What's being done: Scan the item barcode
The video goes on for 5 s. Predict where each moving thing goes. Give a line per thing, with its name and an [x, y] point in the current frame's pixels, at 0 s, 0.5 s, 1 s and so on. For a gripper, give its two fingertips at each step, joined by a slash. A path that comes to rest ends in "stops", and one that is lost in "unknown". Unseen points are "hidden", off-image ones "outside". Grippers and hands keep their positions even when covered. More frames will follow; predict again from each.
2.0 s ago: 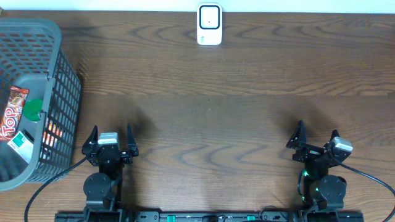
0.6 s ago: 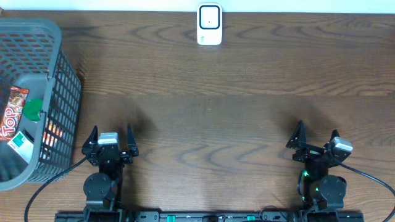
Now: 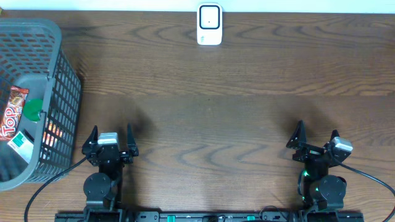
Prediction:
left gripper: [96, 126]/[129, 124] [106, 111]/[143, 115] [122, 94]/[156, 101] outside outside outside outside [38, 90]/[30, 111] [41, 98]/[32, 118] [40, 100]/[32, 118] [30, 82]/[22, 101]

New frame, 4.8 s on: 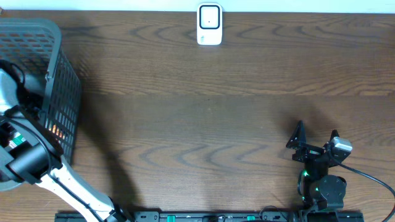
small jar with green lid: hidden [7, 48] [90, 54] [192, 67] [207, 95] [215, 101] stops
left gripper: [39, 101]/[31, 118] [16, 53]/[10, 74] [95, 43]/[89, 62] [199, 58]/[197, 71] [201, 94]/[217, 99] [204, 98]/[218, 108] [188, 57]/[204, 63] [128, 68]/[144, 74] [39, 114]/[54, 124] [28, 121]/[33, 137] [42, 120]/[38, 138]

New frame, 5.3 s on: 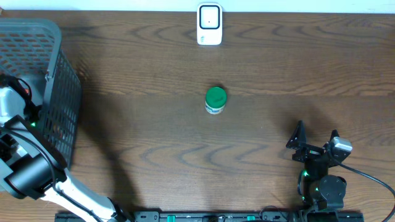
small orange packet: [52, 134] [35, 102] [56, 49] [117, 56] [184, 116] [197, 128] stops
left gripper: [47, 123]/[41, 141] [28, 92]/[30, 112] [45, 38]/[49, 61] [99, 41]/[104, 53] [154, 92]/[170, 85] [162, 104]/[181, 92] [156, 107]/[176, 93] [149, 107]/[170, 94] outside outside outside

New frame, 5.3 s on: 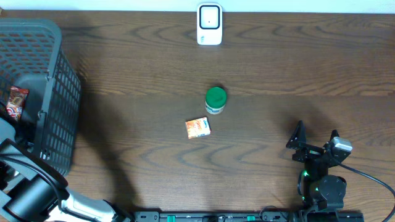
white and green box: hidden hidden hidden [26, 55] [124, 86] [166, 99] [170, 99] [174, 100] stops
left gripper: [17, 147]/[31, 142] [12, 108]/[20, 111] [7, 69]/[9, 80] [21, 45]/[21, 59] [113, 80]/[127, 79] outside outside outside outside [23, 110]/[41, 97] [15, 106]/[33, 97]

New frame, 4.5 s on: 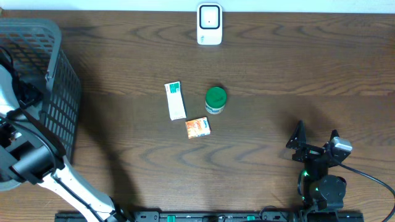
red Top candy bar: [13, 113] [13, 113] [13, 113] [13, 113] [15, 113] [18, 114] [16, 95] [41, 25] [215, 76] [251, 117] [265, 134]
left gripper: [23, 110]/[41, 97] [15, 106]/[33, 97] [7, 111]/[25, 102] [7, 112]/[27, 103] [13, 118]/[31, 110] [14, 116]/[25, 114] [12, 99]/[21, 97] [41, 34]/[44, 37] [213, 74]/[209, 82] [247, 92]/[241, 99] [250, 83]/[239, 90]

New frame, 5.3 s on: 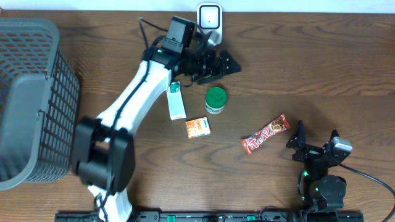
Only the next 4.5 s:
left gripper: [240, 68]/[223, 75] [162, 32]/[187, 44] [71, 12]/[136, 8] [26, 41]/[79, 30] [0, 88]/[24, 60] [0, 141]/[12, 107] [0, 194]/[0, 155] outside [16, 163]/[51, 137] [41, 134]/[79, 116]
right gripper: [301, 120]/[335, 129] [301, 120]/[335, 129] [301, 120]/[335, 129] [301, 120]/[335, 129] [301, 120]/[335, 129] [301, 120]/[335, 129] [301, 120]/[335, 129] [296, 121]/[330, 128] [284, 123]/[319, 123] [280, 124]/[315, 121]

